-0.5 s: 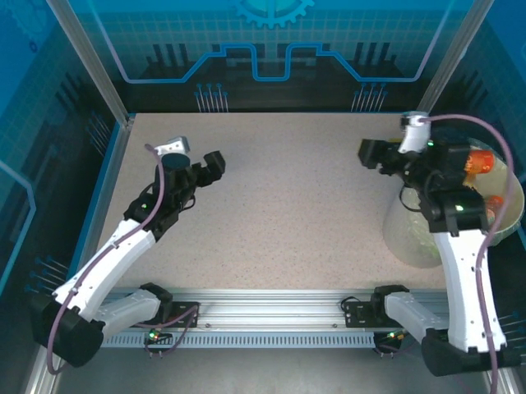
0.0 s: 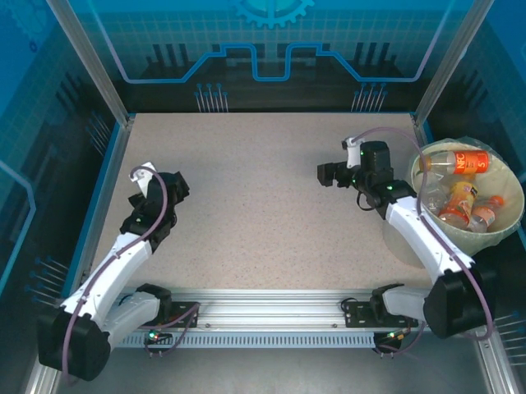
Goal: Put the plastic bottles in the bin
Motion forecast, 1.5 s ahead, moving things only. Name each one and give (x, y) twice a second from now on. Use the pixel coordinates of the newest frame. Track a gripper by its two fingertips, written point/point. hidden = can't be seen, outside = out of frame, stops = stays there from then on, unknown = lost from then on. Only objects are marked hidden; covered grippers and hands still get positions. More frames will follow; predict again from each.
robot's left gripper: (143, 192)/(172, 178) (152, 203)/(179, 193) (166, 193)/(193, 189) (166, 187)/(194, 184)
robot's right gripper: (322, 168)/(351, 164) (330, 188)/(356, 182) (335, 182)/(361, 176) (336, 185)/(363, 179)

